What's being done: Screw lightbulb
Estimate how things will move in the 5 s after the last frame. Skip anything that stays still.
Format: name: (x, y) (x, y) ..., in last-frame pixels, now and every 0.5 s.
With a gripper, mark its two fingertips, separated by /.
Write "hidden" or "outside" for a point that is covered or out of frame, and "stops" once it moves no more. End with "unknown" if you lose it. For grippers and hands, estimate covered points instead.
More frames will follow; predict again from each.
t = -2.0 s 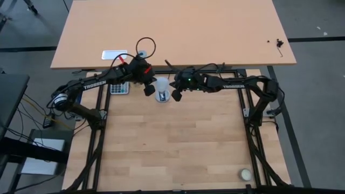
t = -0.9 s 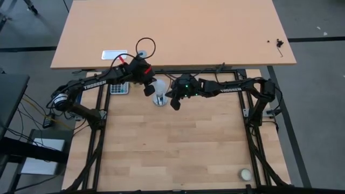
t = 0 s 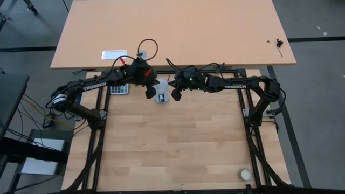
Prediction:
robot's left gripper: (159, 82)/(159, 82) (159, 82)/(159, 82) (160, 82)/(160, 82) (160, 82)/(160, 82) (161, 83)/(161, 83) (160, 79)/(160, 79) (152, 77)/(152, 77) (149, 87)/(149, 87) (149, 94)/(149, 94) (154, 95)/(154, 95) (156, 88)/(156, 88)
robot's right gripper: (169, 84)/(169, 84) (168, 84)/(168, 84) (166, 90)/(166, 90) (169, 83)/(169, 83) (169, 84)/(169, 84) (172, 83)/(172, 82) (177, 84)/(177, 84) (178, 92)/(178, 91) (180, 97)/(180, 97) (179, 97)/(179, 97) (171, 90)/(171, 90)

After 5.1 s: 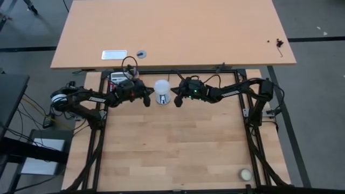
robot's left gripper: (156, 89)/(156, 89) (159, 87)/(159, 87) (160, 88)/(160, 88) (161, 92)/(161, 92) (160, 94)/(160, 94) (162, 97)/(162, 97) (160, 99)/(160, 99) (155, 100)/(155, 100) (152, 103)/(152, 103) (151, 101)/(151, 101) (149, 98)/(149, 98)
robot's right gripper: (171, 90)/(171, 90) (170, 89)/(170, 89) (172, 88)/(172, 88) (173, 91)/(173, 91) (175, 93)/(175, 93) (180, 96)/(180, 96) (187, 100)/(187, 100) (189, 101)/(189, 101) (194, 105)/(194, 105) stops

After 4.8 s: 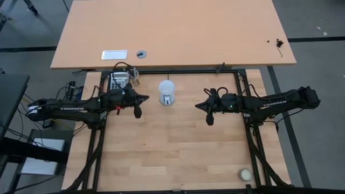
robot's left gripper: (149, 97)/(149, 97) (150, 99)/(150, 99) (150, 98)/(150, 98) (159, 97)/(159, 97) (169, 90)/(169, 90) (169, 85)/(169, 85) (166, 84)/(166, 84) stops
robot's right gripper: (195, 106)/(195, 106) (195, 106)/(195, 106) (195, 107)/(195, 106) (191, 107)/(191, 107) (187, 106)/(187, 105) (174, 102)/(174, 102) (170, 97)/(170, 97) (173, 92)/(173, 92) (175, 85)/(175, 85) (172, 93)/(172, 93) (174, 89)/(174, 89)

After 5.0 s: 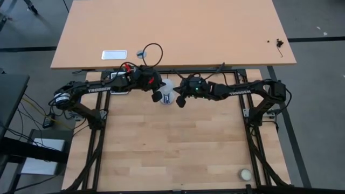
robot's right gripper: (174, 89)/(174, 89) (173, 88)/(173, 88) (171, 92)/(171, 92) (175, 82)/(175, 82) (169, 95)/(169, 95) (172, 90)/(172, 89) (172, 88)/(172, 87) (171, 92)/(171, 92) (173, 87)/(173, 86) (173, 86)/(173, 86) (169, 94)/(169, 94)

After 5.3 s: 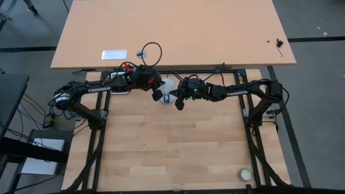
robot's right gripper: (170, 93)/(170, 93) (173, 84)/(173, 84) (172, 85)/(172, 84) (170, 94)/(170, 93) (170, 91)/(170, 91) (174, 82)/(174, 82) (171, 91)/(171, 90) (171, 90)/(171, 90) (175, 82)/(175, 81) (173, 84)/(173, 84) (171, 92)/(171, 92)

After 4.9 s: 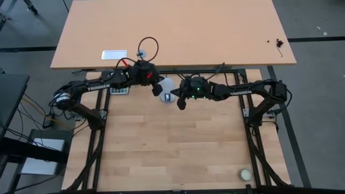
robot's right gripper: (171, 92)/(171, 92) (173, 90)/(173, 90) (175, 84)/(175, 84) (172, 93)/(172, 92) (175, 86)/(175, 85) (176, 84)/(176, 84) (172, 91)/(173, 90) (173, 87)/(174, 87) (176, 81)/(177, 81) (178, 78)/(178, 78) (174, 88)/(174, 88)

